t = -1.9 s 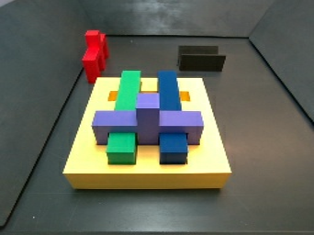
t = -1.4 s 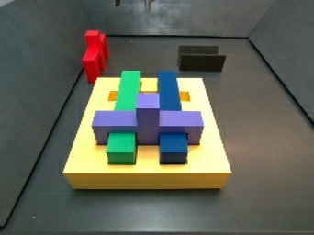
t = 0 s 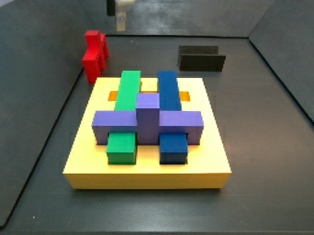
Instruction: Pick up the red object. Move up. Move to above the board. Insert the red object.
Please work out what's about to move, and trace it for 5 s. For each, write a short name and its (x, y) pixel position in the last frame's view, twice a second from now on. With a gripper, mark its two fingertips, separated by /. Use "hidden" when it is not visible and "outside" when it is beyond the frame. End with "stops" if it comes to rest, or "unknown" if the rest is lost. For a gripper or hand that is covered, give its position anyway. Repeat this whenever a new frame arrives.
red three-pronged block: (96, 55) (96, 55) (96, 55) (96, 55) (96, 55) (96, 55) (95, 55) (94, 50) (88, 30) (82, 0) (107, 0)
robot gripper: (121, 30)/(111, 15) (110, 37)/(106, 22) (98, 44)/(100, 30) (90, 49)/(96, 36) (92, 47)/(96, 37) (92, 45)/(95, 38) (90, 46)/(94, 38) (89, 40)/(93, 33) (86, 26)/(90, 19) outside outside

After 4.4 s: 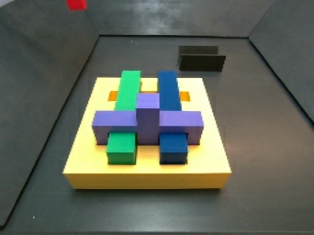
red three-pronged block: (78, 0) (96, 0) (152, 0) (155, 0) (154, 0) (149, 0) (148, 22) (148, 47) (149, 59) (147, 60) (148, 64)
robot gripper: outside outside outside outside outside outside outside (162, 32)/(134, 31) (161, 46)/(135, 46) (158, 47)/(133, 48) (159, 51)/(135, 52)

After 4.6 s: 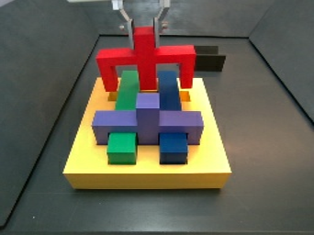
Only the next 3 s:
red three-pronged block: (146, 60) (148, 65) (150, 69) (152, 74) (150, 74) stops
robot gripper: (157, 47)/(132, 49) (159, 52)/(135, 53) (161, 56)/(138, 57) (163, 61)/(140, 61) (161, 62)/(139, 63) (160, 63)/(137, 64) (159, 64)/(136, 65)

